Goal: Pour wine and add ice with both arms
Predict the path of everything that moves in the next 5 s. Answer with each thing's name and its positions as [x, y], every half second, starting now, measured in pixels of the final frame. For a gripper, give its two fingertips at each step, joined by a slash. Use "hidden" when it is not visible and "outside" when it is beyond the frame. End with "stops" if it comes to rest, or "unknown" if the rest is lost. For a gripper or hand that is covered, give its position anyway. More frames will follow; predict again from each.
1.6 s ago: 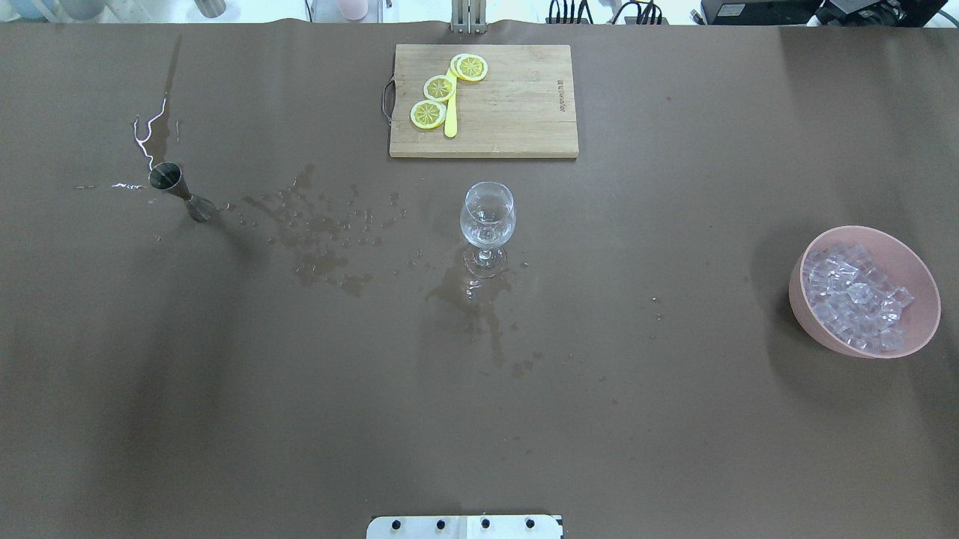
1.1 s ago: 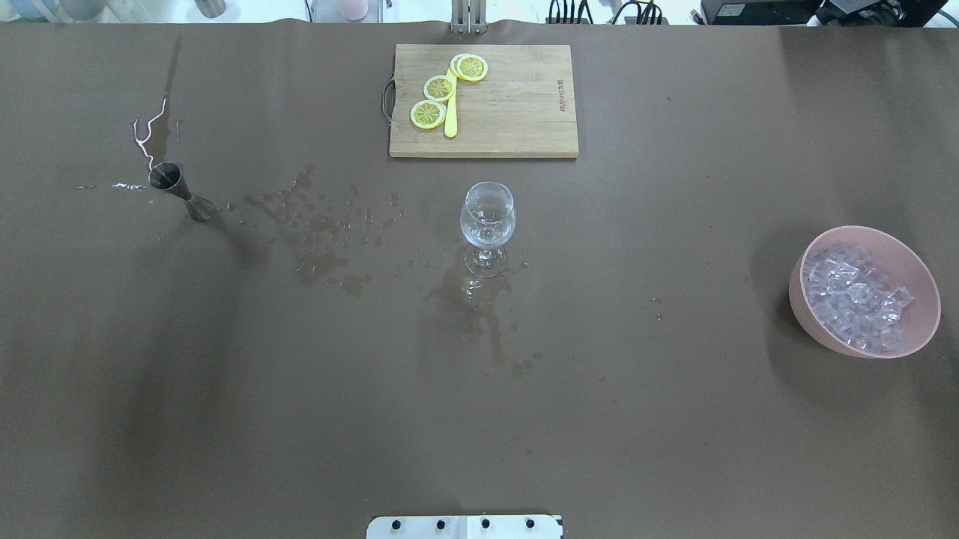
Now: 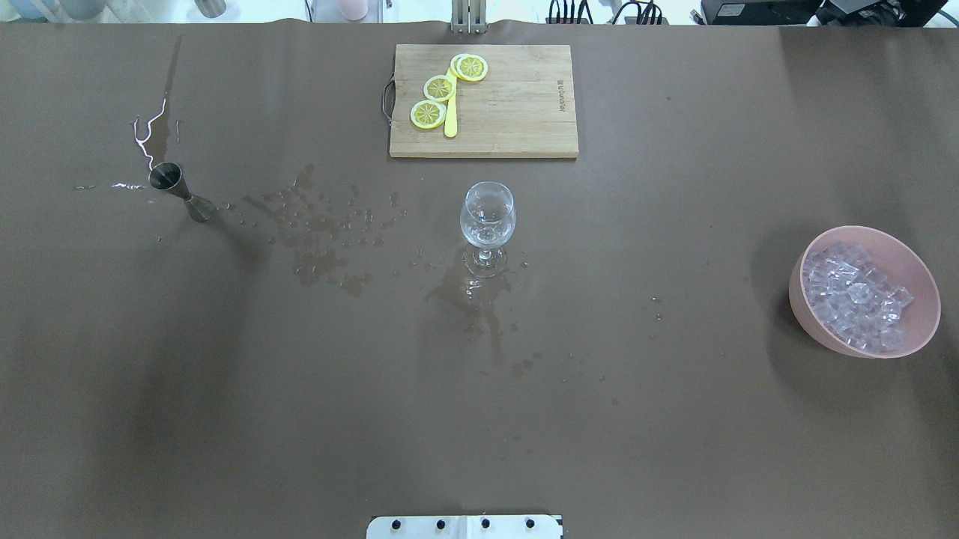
robot's left gripper: outside outside outside outside outside/[48, 191] [52, 224]/[117, 221] [102, 229]/[166, 226] [127, 213]/[189, 209] [143, 209]/[203, 205] [164, 215]/[222, 210] [156, 215]/[213, 210]

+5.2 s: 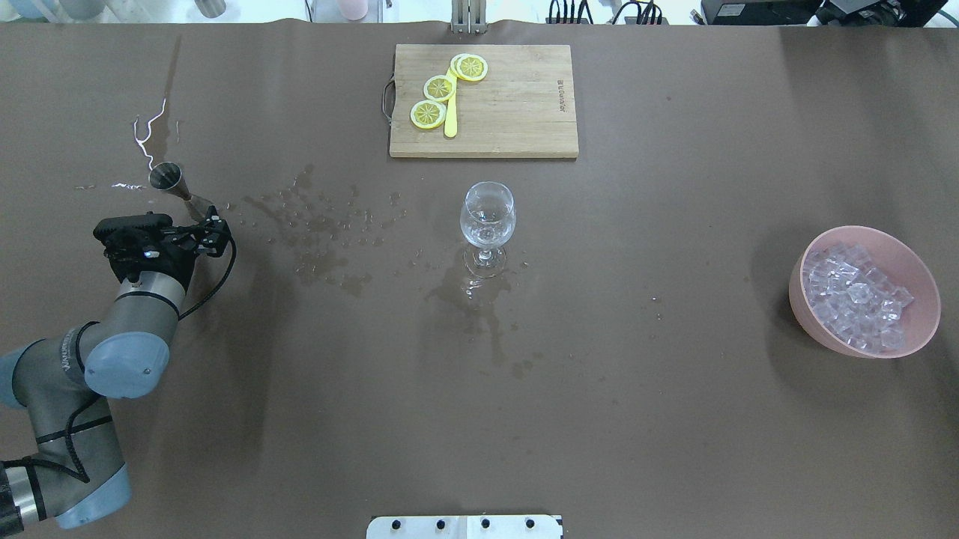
metal jigger: [181, 192] [181, 192] [181, 192] [181, 192] [181, 191] [179, 187] [181, 179] [192, 156] [208, 136] [233, 133] [294, 158]
robot's left gripper: [156, 214]/[213, 210] [161, 211]/[218, 206] [155, 197]/[212, 191] [160, 185]/[215, 179] [159, 186]/[211, 180] [171, 183]/[200, 179] [183, 175]/[195, 173] [201, 148]/[214, 147] [220, 128]/[234, 127] [244, 129]/[258, 128] [292, 150]/[307, 152]

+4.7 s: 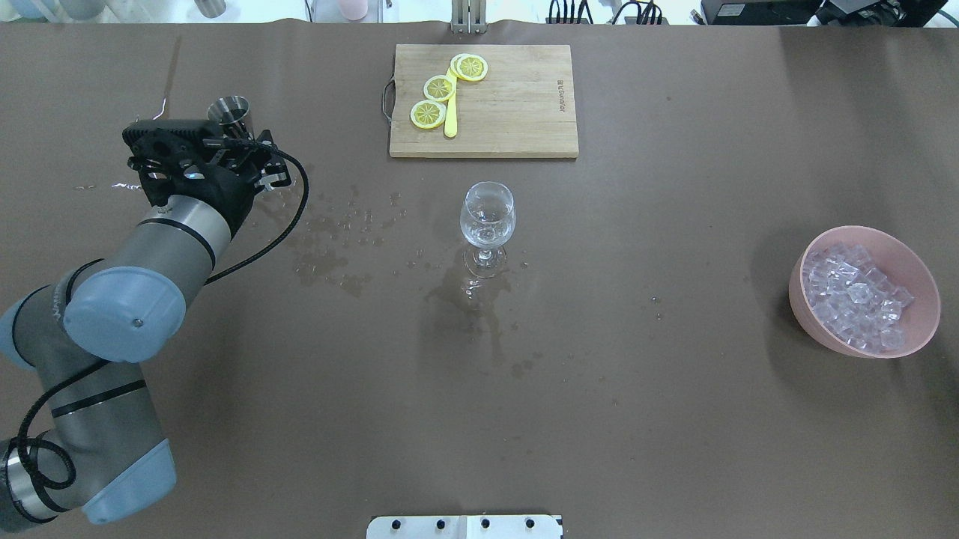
metal jigger: [241, 133] [318, 170] [396, 206] [438, 225] [451, 227] [456, 225] [460, 230] [461, 233] [463, 236] [463, 231] [463, 226]
robot's left gripper: [254, 135]/[268, 135] [326, 165]/[340, 167] [406, 217]/[420, 221] [439, 243]/[454, 247] [453, 239]/[467, 244] [455, 219]/[470, 223] [468, 228]/[482, 232] [466, 231]/[480, 236] [457, 236]/[472, 241] [456, 227]/[470, 232] [455, 220]/[469, 225]

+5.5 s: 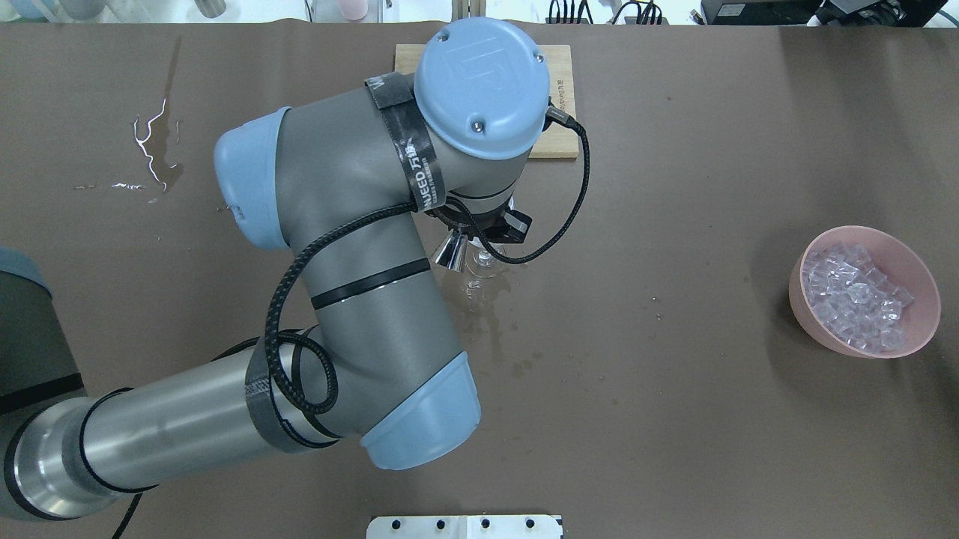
metal jigger: [466, 228] [462, 221] [457, 219] [453, 218] [447, 210] [402, 185] [329, 144] [243, 129] [208, 155] [209, 200] [212, 240]
robot's left gripper: [456, 226]/[471, 232] [446, 232]/[460, 239] [448, 225]/[462, 233] [440, 218]/[454, 227] [438, 221]/[452, 229] [401, 196]/[416, 203] [326, 144]/[342, 149] [248, 124]/[263, 126] [194, 162]/[208, 161] [221, 224]/[234, 222] [219, 235]/[232, 233]

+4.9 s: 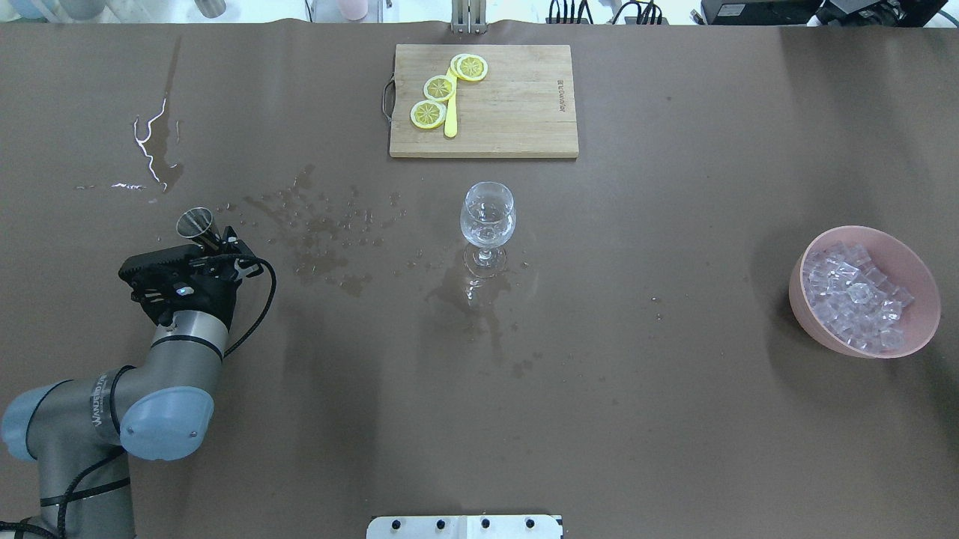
metal jigger: [210, 238] [223, 253] [234, 270] [239, 271] stops
robot's left gripper: [218, 233]/[231, 231] [230, 246]/[242, 244] [235, 258]/[251, 255] [223, 266]/[270, 257] [212, 262]/[271, 253] [176, 265]/[239, 258] [180, 265]/[245, 259] [172, 240]/[240, 241] [98, 183]/[166, 192] [45, 129]/[118, 142] [20, 85]/[96, 97]
robot's right gripper: outside outside outside outside outside outside outside outside [919, 195]/outside [859, 231]/[911, 217] [834, 264]/[886, 247]

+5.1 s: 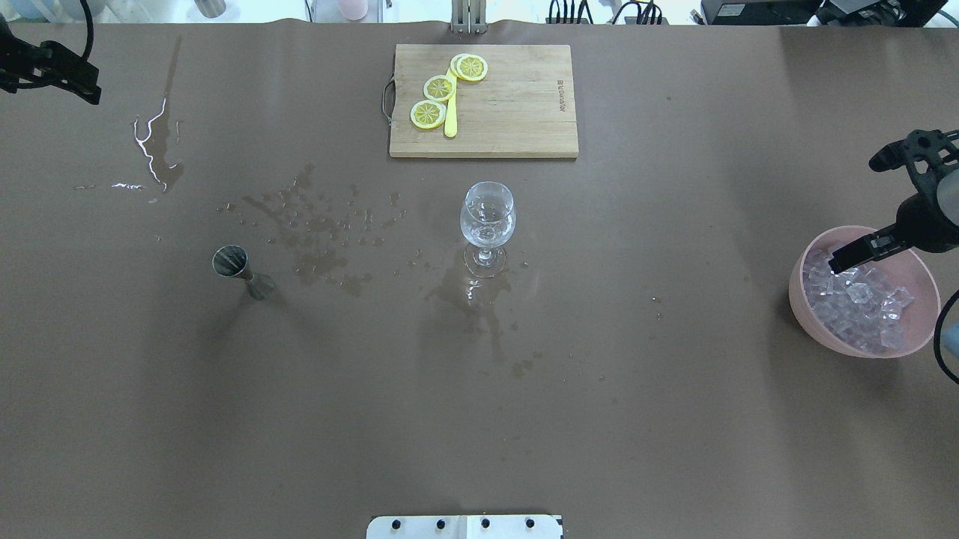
clear ice cube: [848, 298] [848, 298] [849, 296] [855, 273] [844, 243] [747, 169] [607, 164] [540, 185] [503, 201] [493, 205] [489, 218]
robot's left gripper: [19, 86]/[94, 97] [16, 88]/[92, 99] [18, 86]/[94, 97] [18, 87]/[94, 97] outside/[75, 96] outside outside stops
robot's right gripper: [834, 268]/[885, 250] [832, 291]/[880, 273] [839, 298]/[868, 286] [850, 283]/[862, 279] [853, 239]/[865, 235] [754, 159]/[767, 160] [597, 158]/[611, 161] [529, 177]/[543, 181] [496, 199]/[511, 202] [488, 199]/[503, 203] [489, 191]/[504, 194]

